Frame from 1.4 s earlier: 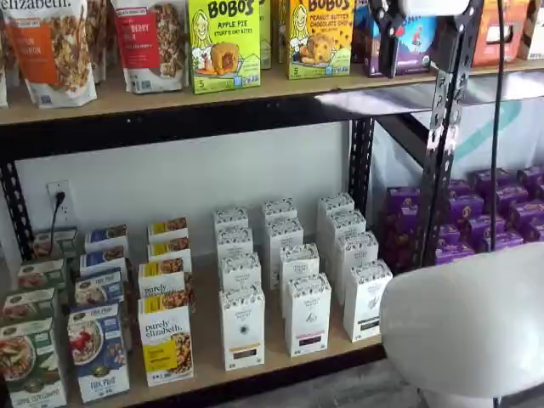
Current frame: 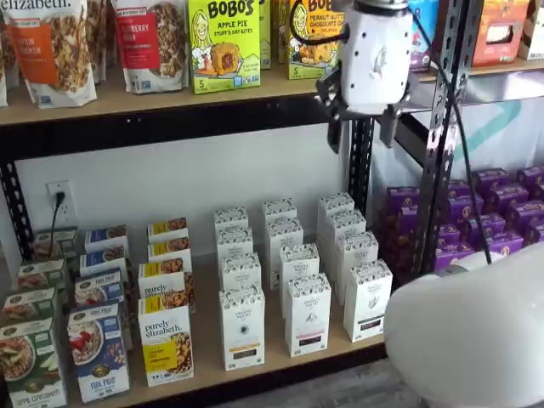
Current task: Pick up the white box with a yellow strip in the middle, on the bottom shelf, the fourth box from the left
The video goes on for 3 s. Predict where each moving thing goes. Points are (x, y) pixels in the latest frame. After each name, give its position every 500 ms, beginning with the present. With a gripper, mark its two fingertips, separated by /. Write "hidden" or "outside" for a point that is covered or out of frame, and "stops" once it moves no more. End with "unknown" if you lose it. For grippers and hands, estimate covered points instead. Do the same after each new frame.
gripper: (335, 146)/(382, 142) (307, 184)/(352, 181) (286, 225)/(328, 218) (264, 260)/(305, 251) (255, 283)/(294, 272) (250, 298)/(287, 290) (250, 313)/(286, 304)

